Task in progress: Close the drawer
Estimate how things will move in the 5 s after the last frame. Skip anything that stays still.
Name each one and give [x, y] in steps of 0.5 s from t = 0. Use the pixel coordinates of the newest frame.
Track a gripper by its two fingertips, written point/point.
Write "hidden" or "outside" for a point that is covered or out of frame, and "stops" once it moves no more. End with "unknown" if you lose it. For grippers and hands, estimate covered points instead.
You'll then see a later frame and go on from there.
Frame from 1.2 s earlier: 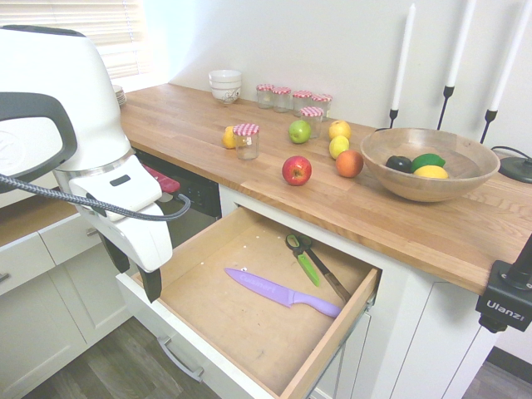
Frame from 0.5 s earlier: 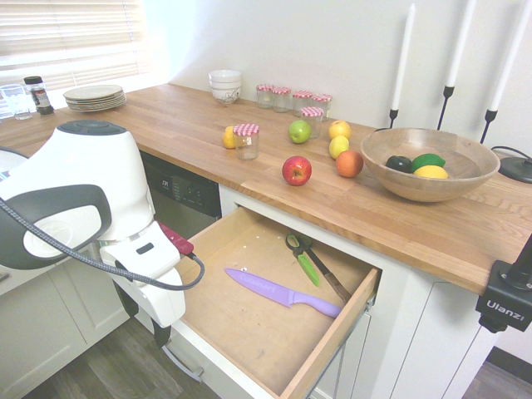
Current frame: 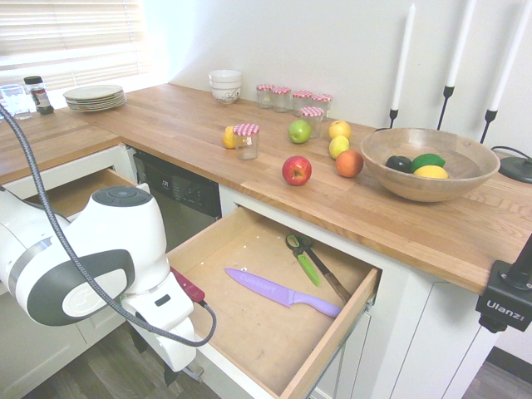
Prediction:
white wooden drawer with utensils: [252, 306] [252, 306] [252, 306] [252, 306] [259, 300] [270, 290] [283, 276] [292, 266] [296, 261] stops
gripper: [171, 378]/[146, 349] [172, 393]/[147, 365] [167, 388]/[153, 372] [168, 381]/[163, 376] [189, 368]/[189, 368] [211, 343]/[211, 343] [237, 313]/[237, 313] [262, 284]/[262, 284] [276, 271]/[276, 271] [273, 260]/[273, 260] [253, 270]/[253, 270]

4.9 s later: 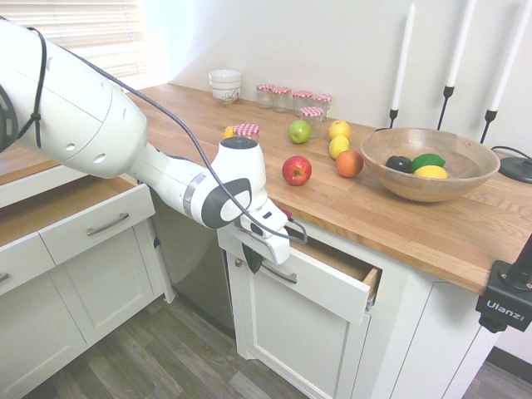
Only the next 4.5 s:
gripper: [256, 268]/[256, 268] [237, 283]/[237, 283] [242, 300]/[242, 300] [261, 295]/[261, 295] [275, 277]/[275, 277] [280, 273]/[280, 273] [283, 267]/[283, 267] [285, 262]/[285, 262] [260, 274]/[260, 274] [232, 292]/[232, 292]

